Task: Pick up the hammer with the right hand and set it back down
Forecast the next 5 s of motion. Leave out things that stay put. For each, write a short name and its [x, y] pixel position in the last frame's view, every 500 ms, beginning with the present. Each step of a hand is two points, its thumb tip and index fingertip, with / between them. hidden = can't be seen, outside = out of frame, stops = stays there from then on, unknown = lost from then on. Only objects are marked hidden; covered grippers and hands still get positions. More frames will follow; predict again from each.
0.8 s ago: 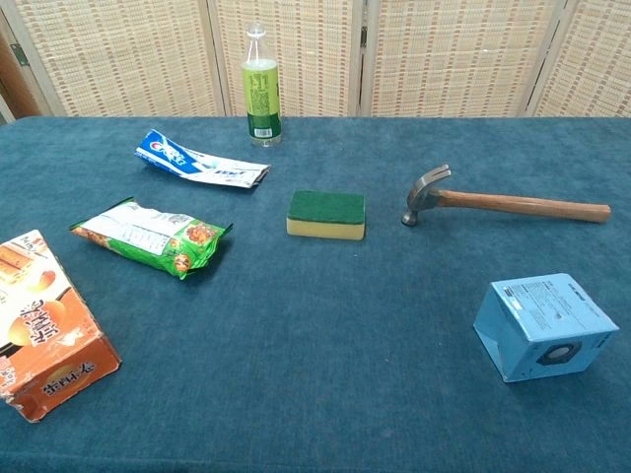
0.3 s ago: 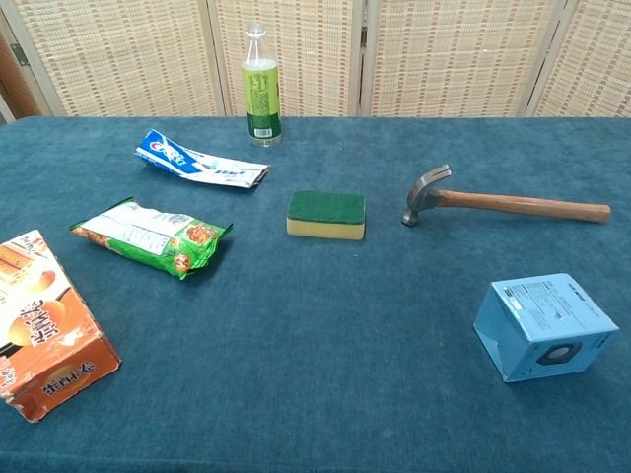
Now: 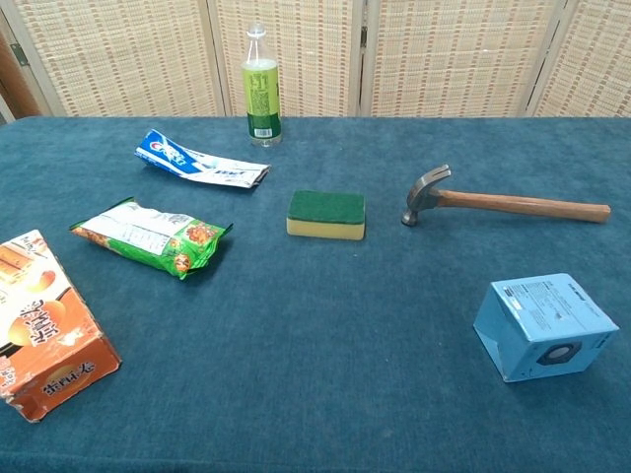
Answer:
claw hammer with wooden handle: [491, 202] [491, 202] [491, 202] [491, 202] [491, 202] [491, 202] [491, 202] [491, 202] [505, 189] [534, 165] [543, 153]
five-fingered robot hand: outside [629, 177]/[593, 134] [535, 192]/[502, 152] [500, 206]/[474, 172] [472, 215]/[452, 190] [466, 214]/[451, 196] [462, 210]/[452, 201] [460, 207]/[451, 210] [467, 196]/[460, 202] [494, 172]/[485, 179] [506, 164]/[495, 171]

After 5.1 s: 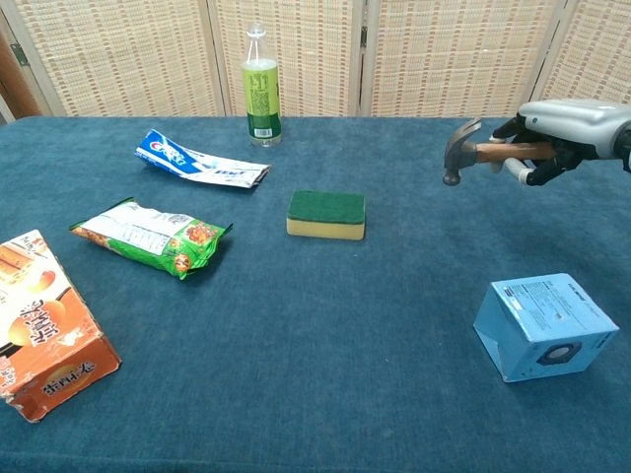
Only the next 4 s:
claw hammer with wooden handle: [544, 151] [484, 162] [435, 166] [427, 175] [435, 169] [434, 177] [472, 160] [500, 170] [494, 217]
five-fingered robot hand: [508, 163]/[496, 170] [446, 172]/[434, 182] [397, 176]/[386, 187] [388, 185]/[379, 194] [395, 178]/[384, 188] [394, 185]/[385, 195] [433, 165]/[422, 175] [473, 170]/[460, 163] [504, 161]/[483, 105]

